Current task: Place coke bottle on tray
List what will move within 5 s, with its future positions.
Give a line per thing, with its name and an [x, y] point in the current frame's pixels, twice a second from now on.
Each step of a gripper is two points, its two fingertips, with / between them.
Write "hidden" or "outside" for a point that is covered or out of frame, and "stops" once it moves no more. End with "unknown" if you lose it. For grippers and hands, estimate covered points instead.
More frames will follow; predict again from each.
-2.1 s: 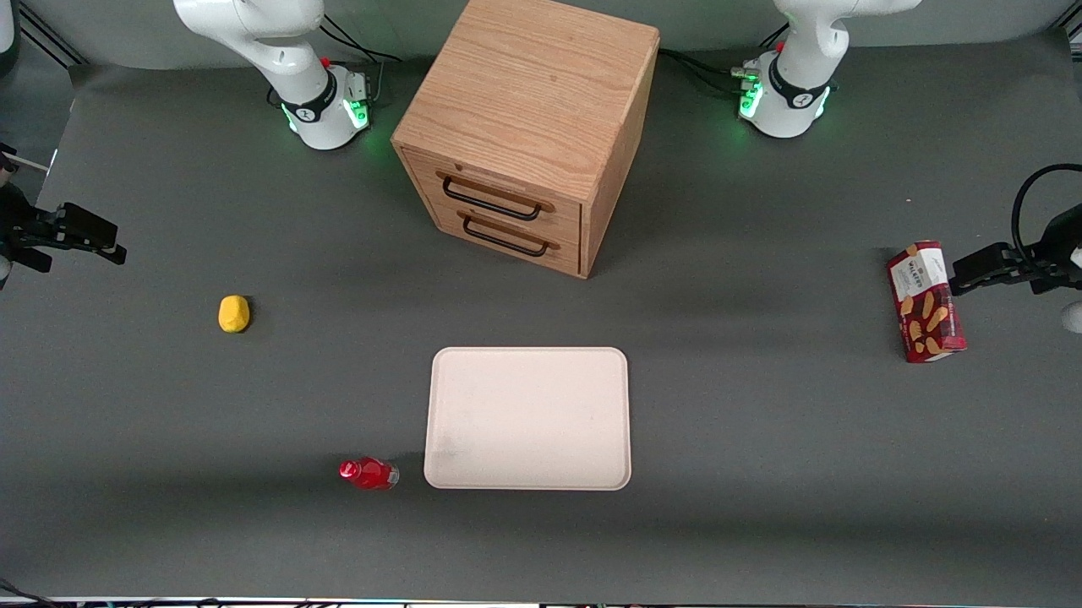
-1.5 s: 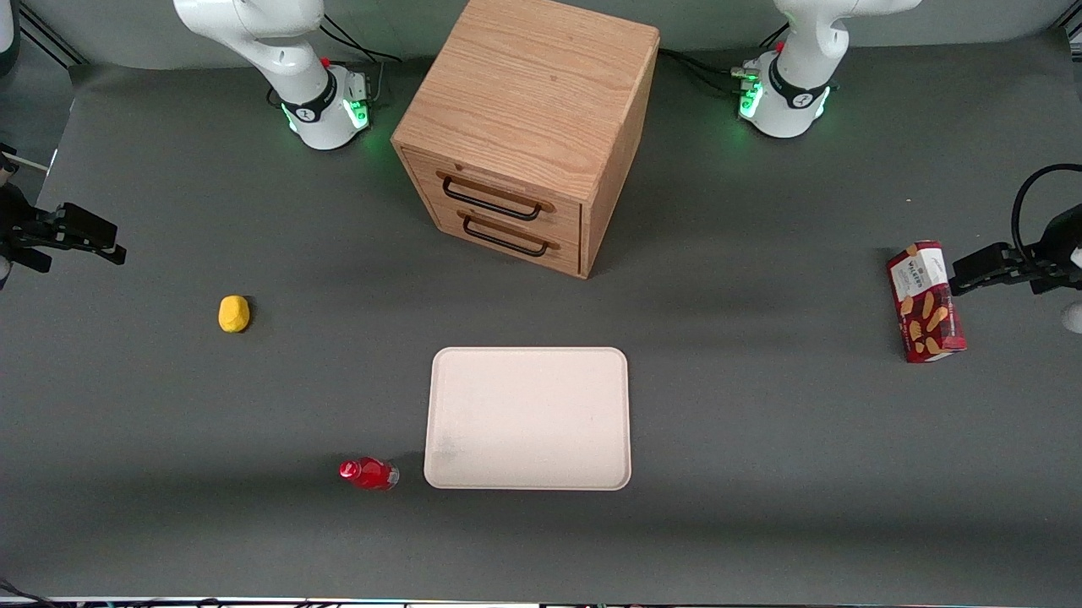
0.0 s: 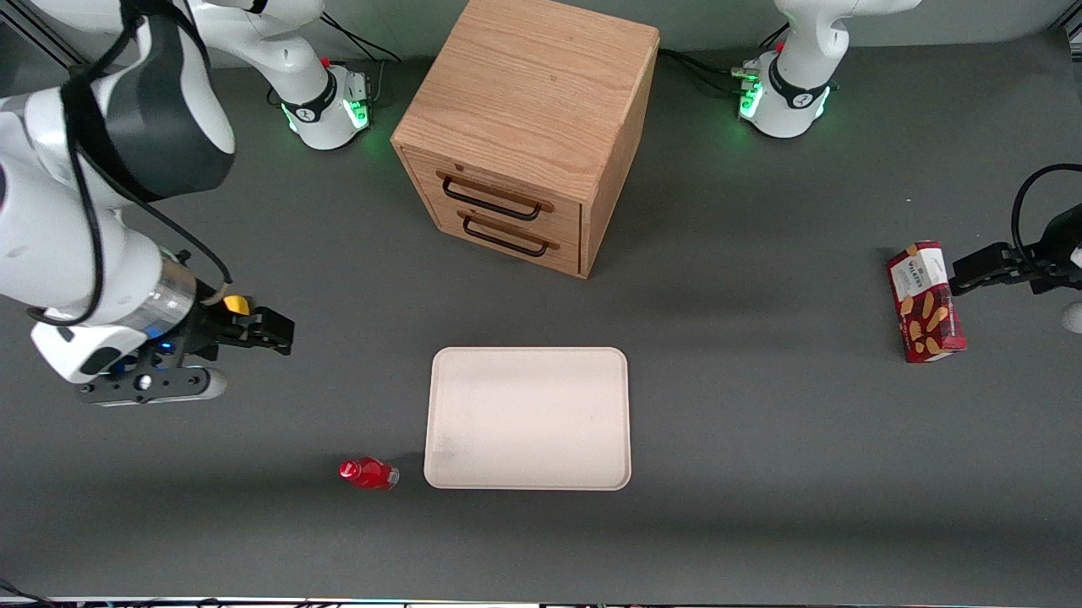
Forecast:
red coke bottle: [369, 473] [369, 473] [369, 473] [369, 473] [369, 473] [369, 473] [369, 473] [369, 473] [371, 473] [345, 444] [306, 403]
gripper: [218, 353]/[285, 348] [247, 368]/[313, 362] [256, 404]/[320, 394] [250, 431]/[313, 422] [285, 467]/[343, 459] [303, 483]/[357, 477] [316, 480]/[369, 474] [328, 479]/[373, 473] [345, 475]/[363, 472] [341, 462]/[359, 460] [296, 416]/[316, 413]

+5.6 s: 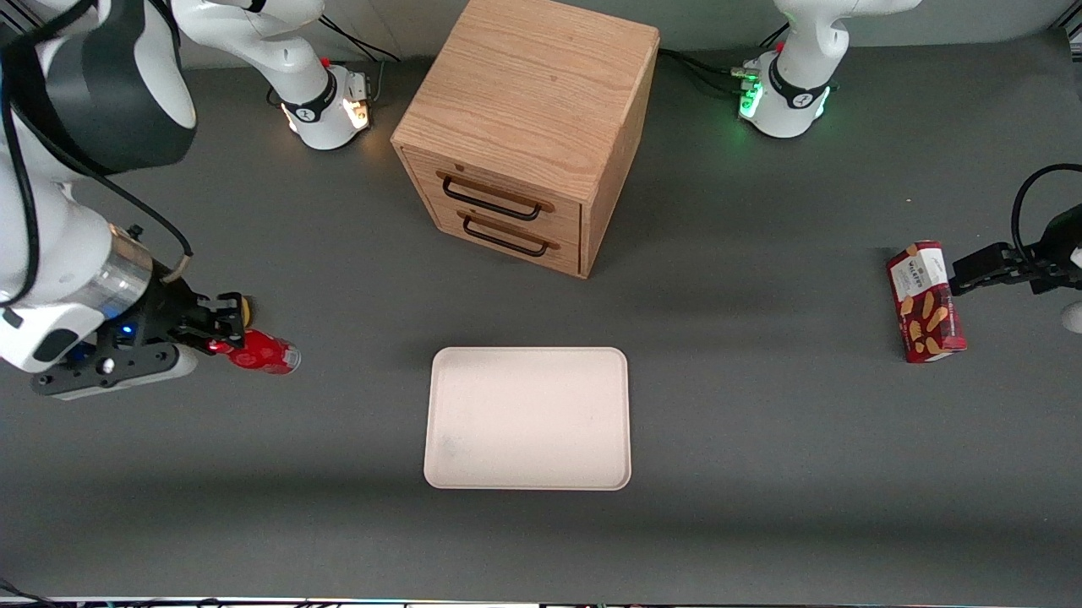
red coke bottle: [257, 351] [310, 342] [405, 340] [411, 381] [425, 422] [433, 429] [440, 436] stops
gripper: [218, 348]/[242, 343] [279, 332]/[302, 328] [374, 325]/[397, 323] [385, 377]/[407, 376] [403, 421]/[422, 421] [417, 433]/[435, 433] [422, 438]/[440, 439] [414, 439]/[447, 439] [386, 424]/[441, 426] [326, 346]/[391, 348] [247, 294]/[317, 294]

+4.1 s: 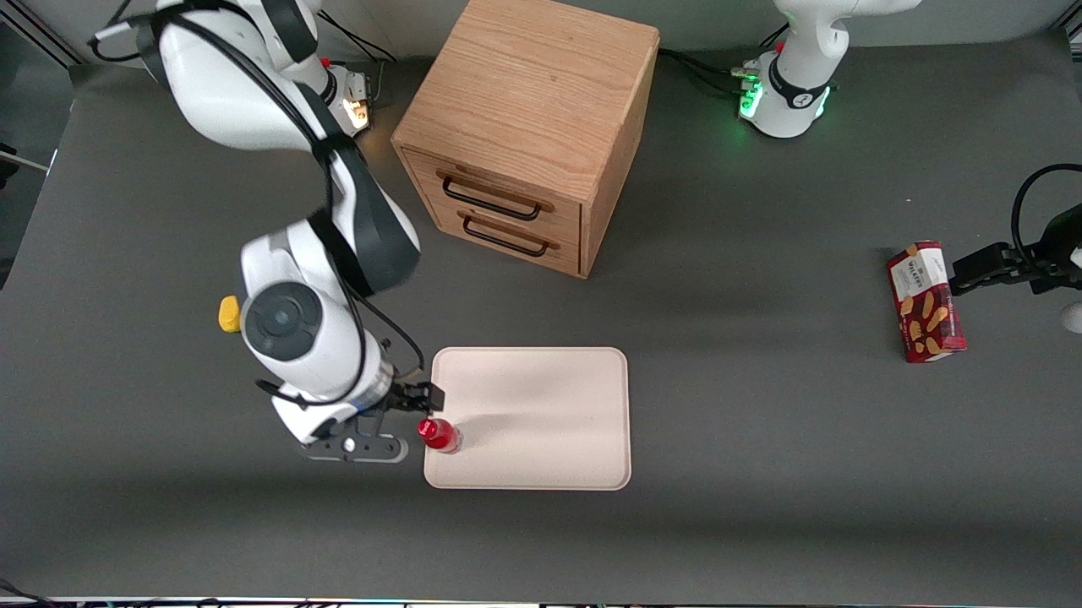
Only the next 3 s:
gripper: [372, 407]/[430, 409] [308, 321]/[375, 323] [205, 291]/[276, 288] [84, 265]/[154, 257] [69, 261]/[136, 255] [82, 257]/[146, 250] [69, 271]/[136, 264]

